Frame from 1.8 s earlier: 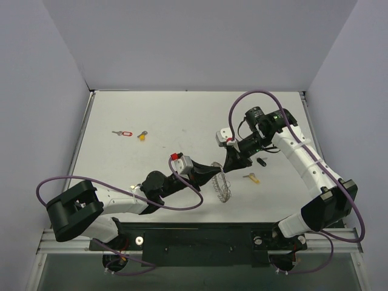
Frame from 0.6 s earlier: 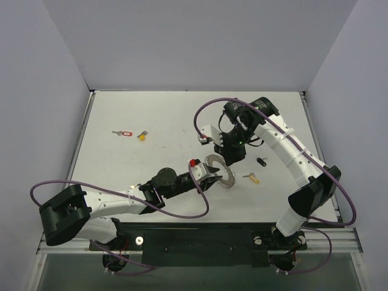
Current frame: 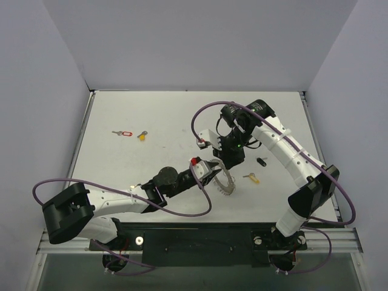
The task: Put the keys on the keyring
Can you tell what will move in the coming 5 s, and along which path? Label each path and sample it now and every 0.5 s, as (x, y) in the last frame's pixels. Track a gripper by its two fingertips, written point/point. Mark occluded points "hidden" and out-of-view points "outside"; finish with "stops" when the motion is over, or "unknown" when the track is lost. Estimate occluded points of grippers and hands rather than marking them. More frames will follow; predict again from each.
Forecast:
large metal keyring with wire loops: (222, 177) (227, 181) (228, 181) (222, 178) (220, 176) (219, 175) (217, 176) (216, 178) (222, 180) (225, 181) (228, 182)
robot's left gripper: (219, 164)/(222, 169) (223, 165)/(225, 169) (226, 168)/(226, 168) (221, 169)/(221, 169) (215, 162)/(215, 162) (216, 164)/(216, 164) (217, 166)/(217, 166) (217, 166)/(217, 166) (212, 161)/(217, 167) (215, 165)/(221, 176) (226, 171)/(229, 178)
robot's right gripper: (227, 169)/(227, 167) (227, 170)/(227, 168) (228, 171)/(228, 169) (231, 170)/(230, 166) (230, 175)/(227, 168) (223, 168)/(222, 163) (221, 168)/(220, 164) (219, 168)/(219, 167) (224, 170)/(224, 168) (233, 171)/(232, 169) (235, 175)/(234, 173)

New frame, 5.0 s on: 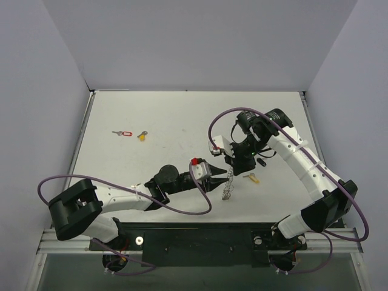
robot's left gripper: (227, 171)/(229, 178) (230, 172)/(231, 176) (232, 174)/(232, 176) (232, 175)/(232, 176) (233, 176)/(233, 176) (227, 176)/(227, 176) stops
robot's right gripper: (235, 175)/(234, 173) (234, 176)/(233, 174) (234, 177)/(233, 175) (234, 177)/(233, 175) (236, 180)/(234, 175) (236, 182)/(233, 173) (231, 180)/(228, 173) (229, 179)/(227, 175) (229, 180)/(227, 176) (230, 180)/(227, 175) (227, 177)/(226, 175)

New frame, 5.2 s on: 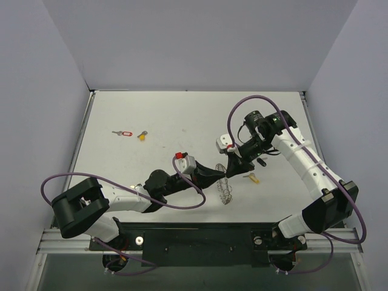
large metal keyring with wire loops: (224, 184) (226, 181) (227, 186) (228, 189) (229, 190) (230, 191) (230, 191) (230, 191) (224, 191) (216, 191) (210, 187)
robot's left gripper: (225, 174)/(225, 174) (224, 173)/(225, 175) (218, 169)/(222, 179) (221, 175)/(223, 182) (227, 173)/(229, 179) (229, 175)/(230, 179) (230, 175)/(231, 179) (231, 177)/(232, 180) (230, 180)/(230, 180) (217, 183)/(217, 183) (212, 177)/(212, 177)
robot's right gripper: (226, 177)/(226, 175) (228, 175)/(228, 174) (231, 178)/(230, 176) (234, 180)/(233, 178) (234, 181)/(233, 179) (234, 181)/(233, 179) (234, 181)/(233, 179) (234, 180)/(233, 179) (235, 183)/(232, 175) (241, 185)/(237, 171) (246, 182)/(243, 170)

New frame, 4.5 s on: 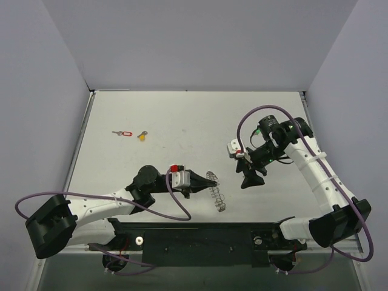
large metal keyring with wire loops: (216, 192) (210, 186) (203, 182) (192, 183) (185, 184) stops
robot's left gripper: (216, 183)/(216, 183) (211, 175)/(211, 175) (200, 166)/(200, 166) (185, 173)/(185, 173) stops
robot's right gripper: (241, 187)/(237, 172) (247, 178)/(247, 167) (255, 173)/(261, 165) (260, 152)/(267, 151) (258, 152)/(263, 152) (258, 156)/(262, 155) (257, 158)/(260, 158) (257, 159)/(259, 159) (256, 159)/(259, 159) (256, 159)/(257, 159) (255, 156)/(256, 156)

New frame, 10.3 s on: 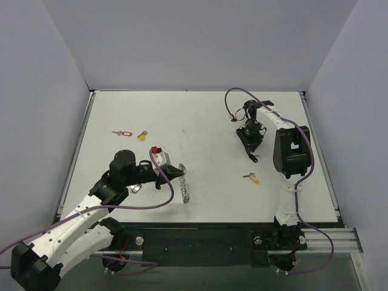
large metal keyring with wire loops: (184, 183) (184, 183) (184, 183) (184, 183) (184, 183) (184, 183) (184, 183) (183, 183) (200, 186) (214, 196) (220, 204)
key with black tag: (254, 158) (254, 158) (254, 158) (254, 158) (254, 158) (254, 158) (253, 157) (247, 145) (247, 157) (243, 177) (241, 184)
robot's left gripper: (183, 173)/(183, 173) (183, 173)/(183, 173) (183, 173)/(183, 173) (183, 173)/(183, 173) (183, 173)/(183, 173) (183, 173)/(183, 173) (183, 173)/(183, 173) (182, 172)/(182, 172) (196, 172)/(196, 172) (218, 188)/(218, 188) (220, 193)/(220, 193)
robot's right gripper: (249, 154)/(252, 152) (249, 150)/(253, 148) (248, 153)/(252, 151) (249, 154)/(252, 153) (249, 154)/(251, 153) (250, 155)/(251, 154) (249, 154)/(250, 154) (248, 144)/(250, 143) (249, 150)/(249, 148) (245, 176)/(245, 174) (242, 183)/(242, 181)

